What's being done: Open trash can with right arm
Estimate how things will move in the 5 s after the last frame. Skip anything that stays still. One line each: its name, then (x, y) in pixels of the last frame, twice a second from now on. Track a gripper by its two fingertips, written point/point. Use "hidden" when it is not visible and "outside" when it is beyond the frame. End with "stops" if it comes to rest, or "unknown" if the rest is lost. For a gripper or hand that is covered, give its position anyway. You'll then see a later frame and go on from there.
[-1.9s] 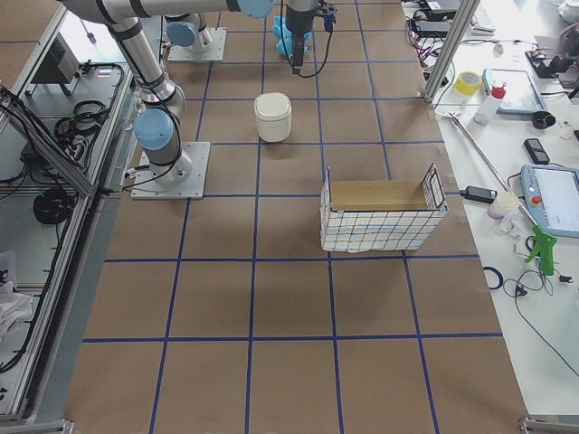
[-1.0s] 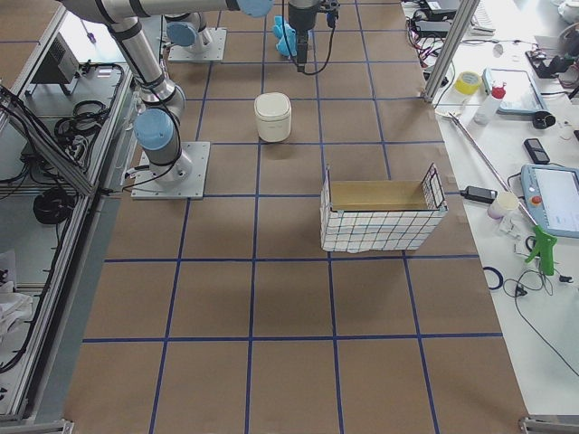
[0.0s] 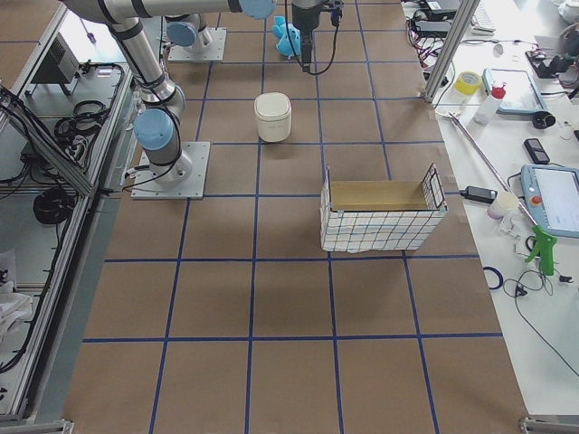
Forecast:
black robot gripper: (306, 71)/(308, 71) (306, 71)/(308, 71) (307, 71)/(309, 71) (308, 71)/(309, 71) (300, 72)/(302, 72) (292, 73)/(293, 73) (284, 74)/(285, 74) (277, 78)/(279, 78) (273, 83)/(275, 83) (272, 90)/(273, 90) (270, 97)/(272, 97)

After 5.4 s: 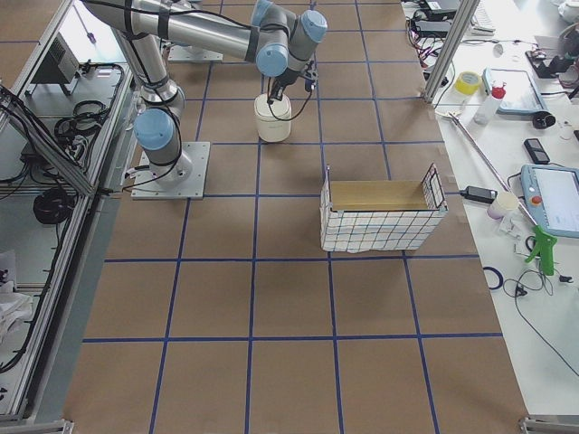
cream trash can lid: (272, 104) (272, 104) (272, 104) (272, 104) (272, 103) (269, 93) stops
black robot gripper: (270, 102)/(271, 102) (269, 106)/(271, 106) (268, 110)/(270, 110) (268, 111)/(270, 111) (271, 109)/(273, 109) (284, 94)/(285, 94) (296, 81)/(298, 81) (308, 70)/(309, 70) stops

